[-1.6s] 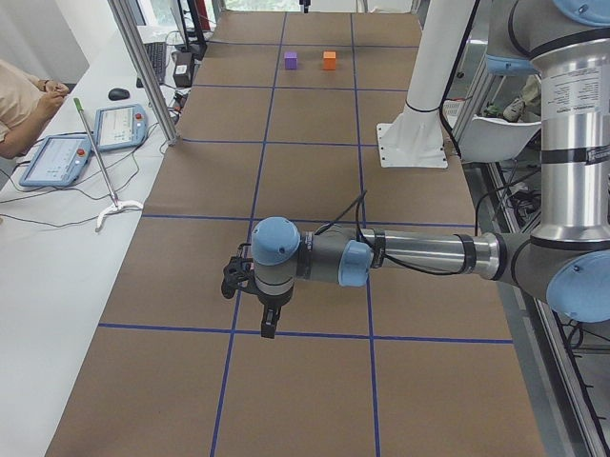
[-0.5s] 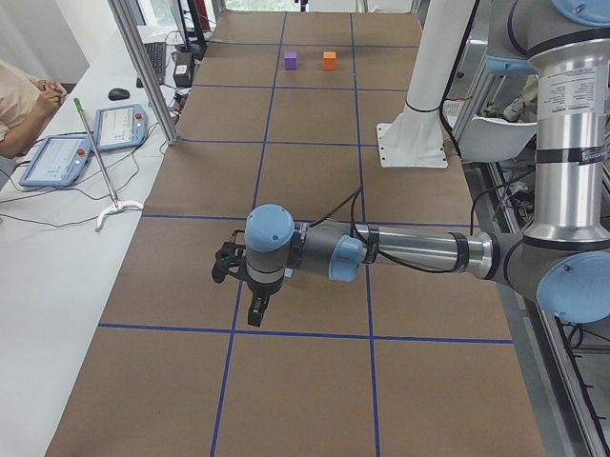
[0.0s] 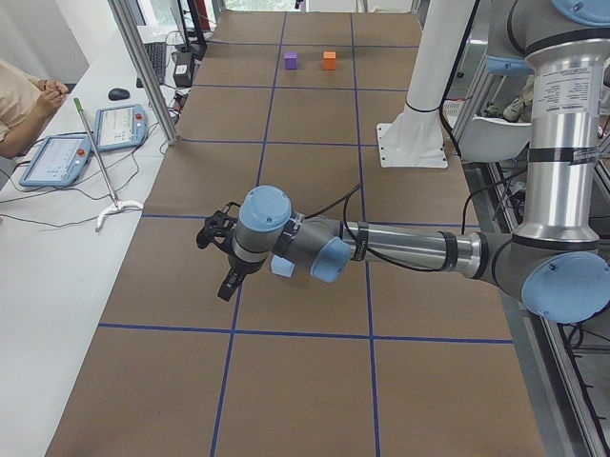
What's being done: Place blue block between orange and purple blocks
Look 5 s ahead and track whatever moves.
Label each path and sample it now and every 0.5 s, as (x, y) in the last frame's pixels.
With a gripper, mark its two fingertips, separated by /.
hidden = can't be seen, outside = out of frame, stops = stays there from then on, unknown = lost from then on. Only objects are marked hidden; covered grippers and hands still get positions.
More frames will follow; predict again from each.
blue block: (283, 264) (283, 264) (283, 264) (283, 264) (283, 264) (276, 245) (273, 212) (288, 163) (298, 136) stops
robot's left gripper: (227, 293)/(246, 265) (245, 280)/(261, 255) (265, 270)/(276, 247) (279, 269)/(289, 247) (283, 271)/(291, 252) (280, 262)/(286, 249) (266, 216)/(271, 205) (288, 159)/(291, 149) (300, 141)/(301, 133) (300, 143)/(301, 132) (293, 133)/(295, 118)

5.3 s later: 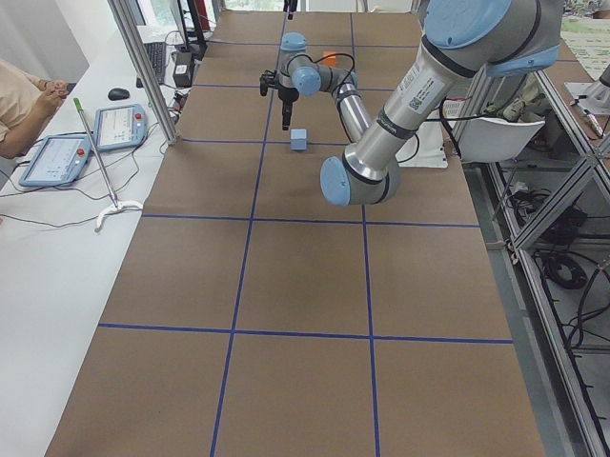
blue block: (298, 140) (298, 140) (298, 140) (298, 140) (298, 140) (298, 140) (295, 136) (291, 130) (286, 119) (282, 82) (278, 47)
robot's left gripper: (282, 134)/(283, 118) (260, 161)/(262, 145) (245, 215)/(254, 197) (235, 293)/(255, 267) (239, 319)/(260, 291) (241, 321)/(262, 293) (242, 323)/(263, 294) (261, 341)/(278, 310) (264, 345)/(276, 312) (264, 343)/(270, 309) (262, 341)/(268, 307)
robot's right gripper: (288, 26)/(284, 19) (284, 54)/(282, 48) (292, 84)/(292, 75) (296, 115)/(296, 103) (298, 133)/(298, 121) (298, 144)/(298, 130) (298, 147)/(298, 134) (298, 145)/(297, 137) (283, 126)/(283, 119) (271, 77)/(271, 70) (284, 50)/(284, 44)

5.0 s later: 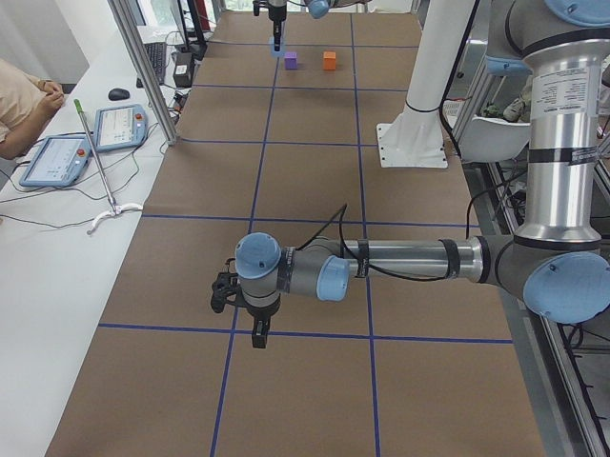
blue block: (277, 47) (290, 49) (303, 50) (310, 55) (311, 60) stops
robot's right gripper: (283, 50)/(283, 44) (300, 48)/(300, 42) (308, 52)/(308, 47) (309, 61)/(309, 56) (310, 65)/(310, 59) (310, 65)/(309, 57) (304, 50)/(303, 42) (300, 17)/(297, 8) (306, 1)/outside stops

